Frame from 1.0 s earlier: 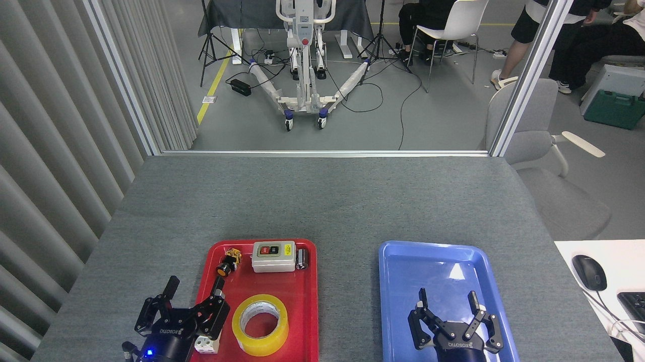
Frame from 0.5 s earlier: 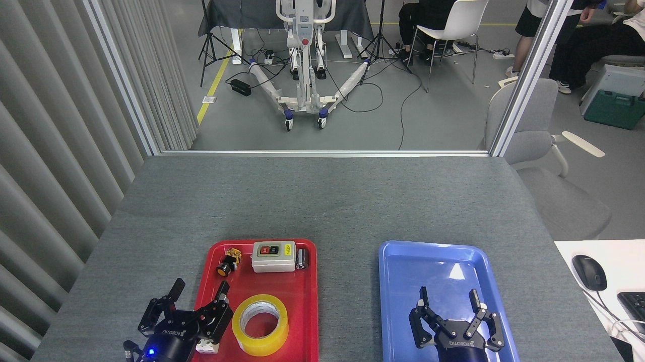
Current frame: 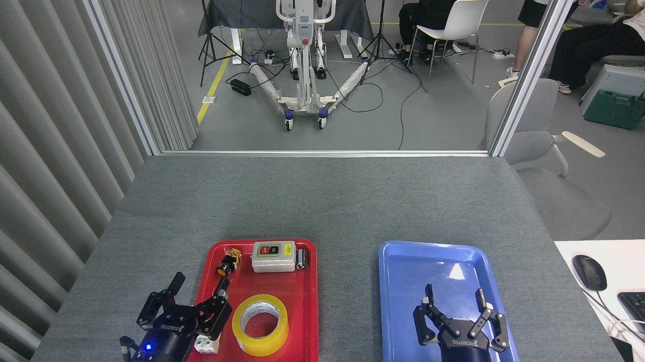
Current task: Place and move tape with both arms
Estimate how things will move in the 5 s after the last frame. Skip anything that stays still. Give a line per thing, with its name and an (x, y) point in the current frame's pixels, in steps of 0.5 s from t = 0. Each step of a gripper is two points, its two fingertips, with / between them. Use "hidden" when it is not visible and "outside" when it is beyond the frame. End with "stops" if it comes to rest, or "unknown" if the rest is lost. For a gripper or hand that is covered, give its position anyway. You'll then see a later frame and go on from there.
yellow tape roll: (260, 325) (260, 325) (260, 325) (260, 325) (267, 331) (311, 303) (368, 290) (375, 291) stops
robot's left gripper: (187, 271)/(227, 276) (219, 253)/(254, 272) (249, 271)/(267, 305) (243, 291)/(255, 319) (263, 312)/(263, 312) (307, 284)/(307, 284) (365, 277)/(365, 277) (369, 277)/(369, 277) stops
robot's right gripper: (475, 289)/(428, 286) (472, 288)/(425, 286) (472, 285)/(425, 283) (471, 281)/(425, 279) (471, 281)/(425, 279) (470, 282)/(424, 280) (467, 284)/(422, 282) (462, 284)/(417, 283) stops

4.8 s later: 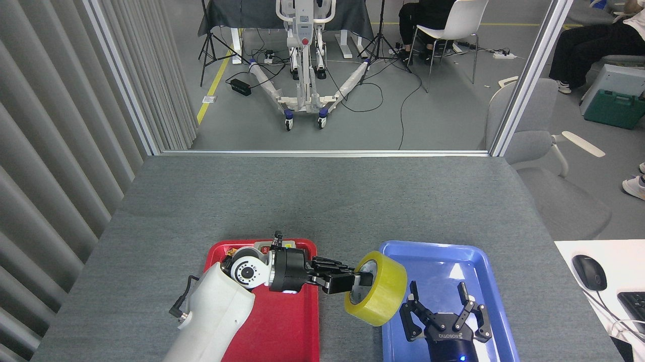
yellow tape roll: (376, 289) (375, 286) (377, 288) (381, 296) (385, 306) (391, 314) (413, 308) (449, 291) (453, 305) (430, 307) (422, 307)
robot's left gripper: (370, 275)/(370, 275) (369, 273)/(369, 273) (371, 275)/(371, 275) (371, 275)/(371, 275) (379, 293)/(379, 293) (374, 290)/(383, 303) (347, 260)/(361, 273) (221, 243)/(247, 247) (190, 258)/(232, 265) (181, 258)/(224, 261) (181, 249)/(224, 252)
robot's right gripper: (457, 283)/(413, 282) (456, 284)/(412, 284) (450, 283)/(406, 286) (415, 313)/(384, 351) (390, 318)/(364, 357) (377, 347)/(377, 347) (397, 327)/(396, 329) (434, 310)/(434, 311) (459, 316)/(427, 341) (470, 275)/(431, 288) (485, 254)/(441, 259)

